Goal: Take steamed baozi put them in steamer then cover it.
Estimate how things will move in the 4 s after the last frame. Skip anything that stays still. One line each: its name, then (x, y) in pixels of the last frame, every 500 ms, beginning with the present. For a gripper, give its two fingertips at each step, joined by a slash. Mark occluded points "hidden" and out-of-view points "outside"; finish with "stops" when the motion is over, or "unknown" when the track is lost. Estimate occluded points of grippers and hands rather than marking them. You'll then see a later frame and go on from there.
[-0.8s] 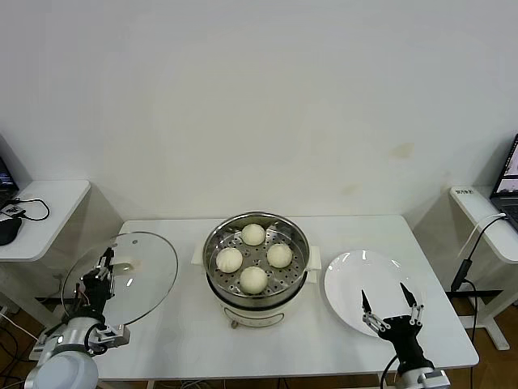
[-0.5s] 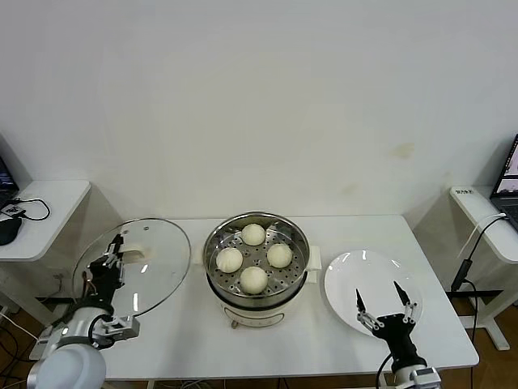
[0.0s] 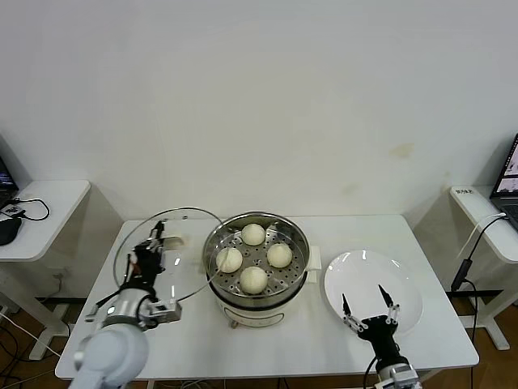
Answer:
glass lid with cream handle: (171, 255) (214, 246) (244, 248) (254, 253) stops
robot's left gripper: (160, 224)/(161, 226) (210, 216)/(210, 218) (240, 216)/(240, 219) (251, 222)/(251, 224) (254, 223)/(254, 225) (254, 220)/(255, 229) (249, 220)/(252, 243) (218, 238)/(237, 263) (160, 281)/(200, 291)
robot's right gripper: (382, 285)/(347, 292) (367, 289)/(334, 297) (363, 291)/(330, 300) (359, 292)/(327, 302) (359, 293)/(327, 303) (357, 294)/(325, 304) (355, 295)/(323, 306) (356, 299)/(324, 310) (363, 310)/(331, 323)

